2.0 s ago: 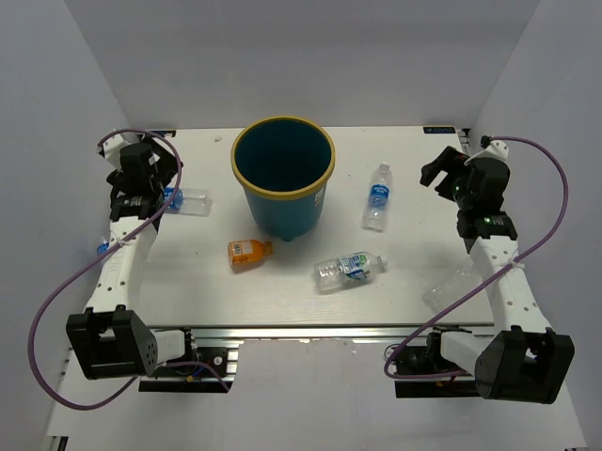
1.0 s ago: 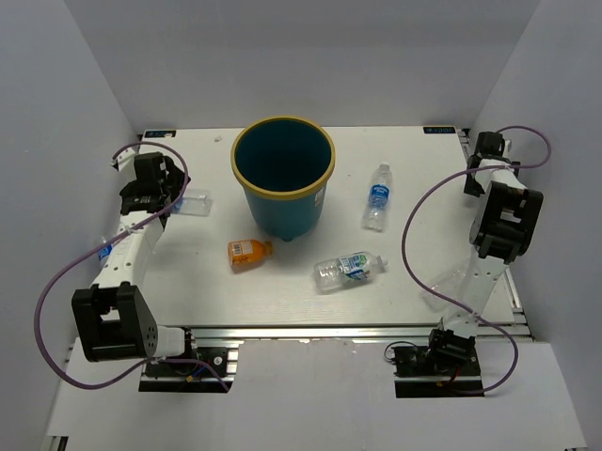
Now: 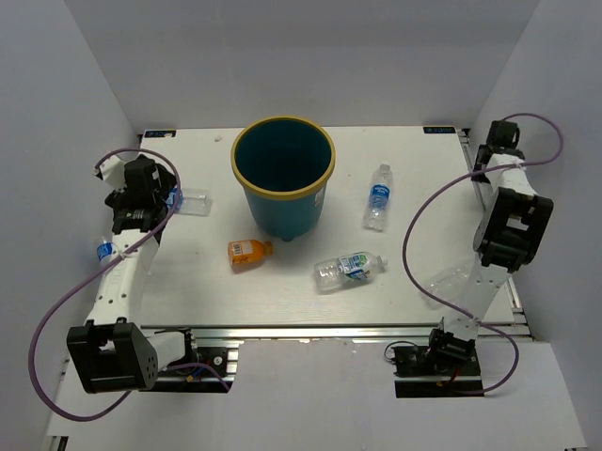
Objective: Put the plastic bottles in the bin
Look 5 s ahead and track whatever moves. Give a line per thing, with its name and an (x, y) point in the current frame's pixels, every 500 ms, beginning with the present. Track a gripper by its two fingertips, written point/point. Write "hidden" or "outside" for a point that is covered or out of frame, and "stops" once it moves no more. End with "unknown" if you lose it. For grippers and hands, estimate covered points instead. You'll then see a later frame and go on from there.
small unlabelled clear bottle: hidden (360, 94) (271, 106) (293, 175) stops
orange bottle: (248, 252) (248, 252) (248, 252) (248, 252) (254, 249) (256, 254) (244, 252) (185, 190) (221, 132) (255, 135) (271, 176)
robot's left gripper: (142, 202)/(163, 177) (141, 208)/(161, 182) (154, 221)/(173, 196) (212, 257)/(230, 236) (236, 262)/(254, 242) (238, 257)/(251, 241) (224, 259)/(238, 244) (156, 205)/(167, 182) (190, 133)/(207, 115) (230, 131)/(250, 122) (203, 125)/(234, 111)
robot's right gripper: (484, 181)/(502, 184) (376, 100)/(391, 95) (275, 115)/(283, 105) (295, 146)/(310, 130) (313, 180)/(332, 167) (326, 187)/(348, 175) (336, 185)/(361, 174) (353, 185)/(381, 179) (372, 200)/(402, 203) (382, 190)/(409, 198) (372, 185)/(396, 194)

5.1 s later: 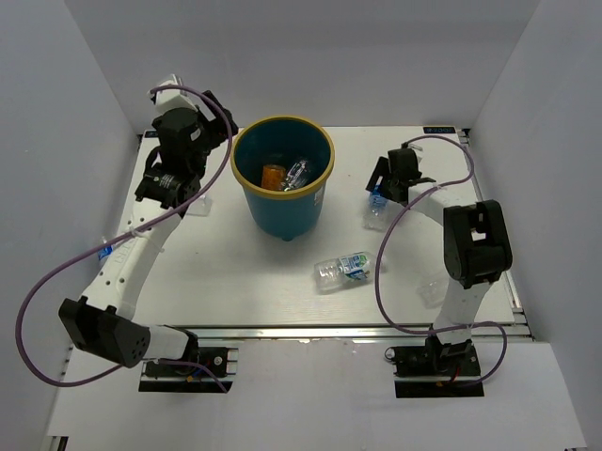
slim blue-label bottle with white cap: (379, 198) (382, 198) (371, 124) (296, 103) (278, 159) stops
large blue-label bottle with white cap: (179, 200) (179, 200) (179, 200) (179, 200) (179, 200) (182, 197) (181, 183) (199, 110) (274, 139) (297, 157) (294, 159)
robot's left gripper: (196, 128)/(227, 112) (149, 209)/(169, 185) (147, 214)/(166, 188) (148, 216)/(167, 191) (152, 217)/(168, 192) (169, 207)/(183, 184) (176, 193)/(185, 178) (188, 97)/(204, 86) (274, 125)/(302, 118) (210, 112)/(241, 98) (151, 176)/(174, 152)
robot's right gripper: (372, 186)/(395, 195) (376, 192)/(387, 197) (361, 126)/(374, 126) (277, 115)/(292, 106) (280, 120)/(304, 104) (340, 172)/(369, 162) (373, 180)/(405, 178) (384, 208)/(413, 210) (376, 234)/(402, 236) (369, 248)/(393, 257) (357, 256)/(376, 270)

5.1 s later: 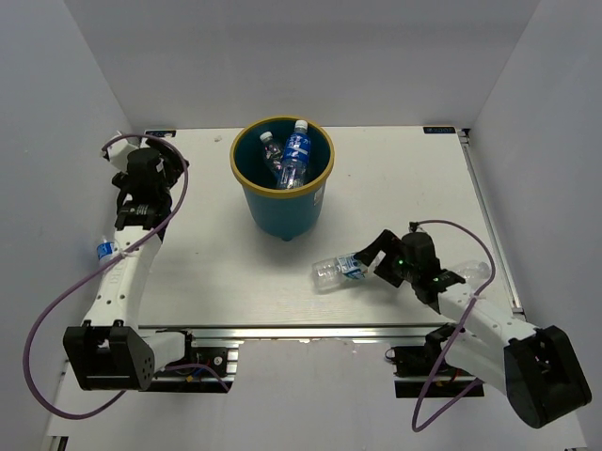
green-and-blue-label bottle: (346, 271) (341, 269) (326, 238) (283, 172) (260, 161) (251, 164) stops
small bottle with blue cap: (110, 258) (110, 258) (110, 258) (110, 258) (110, 258) hidden hidden (179, 120) (263, 127) (258, 172) hidden
robot's left gripper: (151, 179)/(174, 155) (134, 192)/(156, 166) (122, 216)/(141, 188) (76, 251)/(85, 218) (89, 279)/(100, 250) (104, 278)/(118, 251) (118, 269)/(129, 250) (180, 133)/(199, 122) (260, 145)/(282, 142) (262, 126)/(293, 126) (171, 111)/(202, 98)
robot's right gripper: (356, 255)/(375, 269) (343, 250)/(359, 262) (355, 194)/(372, 200) (305, 81)/(326, 75) (252, 139)/(281, 127) (288, 122)/(321, 111) (322, 154)/(354, 146) (385, 183)/(413, 189) (426, 197)/(453, 211) (451, 218)/(477, 238) (468, 250)/(488, 275)

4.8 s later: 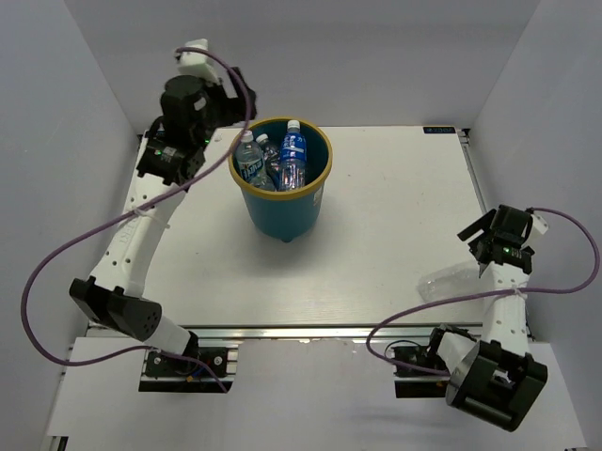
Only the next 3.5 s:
large blue-label bottle with white cap: (293, 160) (293, 160) (293, 160) (293, 160) (297, 160) (304, 158) (307, 153) (308, 152)
large unlabelled clear bottle: (454, 283) (452, 281) (415, 194) (296, 124) (275, 145) (277, 157) (283, 160) (283, 160)
robot's left gripper: (216, 98)/(251, 93) (157, 172)/(179, 153) (165, 195)/(182, 174) (163, 197)/(180, 175) (160, 198)/(177, 176) (158, 202)/(175, 179) (153, 199)/(171, 176) (145, 202)/(165, 179)
robot's right gripper: (469, 238)/(491, 262) (460, 263)/(474, 283) (421, 181)/(433, 187) (269, 105)/(282, 95) (259, 125)/(273, 120) (257, 147)/(283, 138) (281, 113)/(313, 104) (399, 194)/(429, 202)

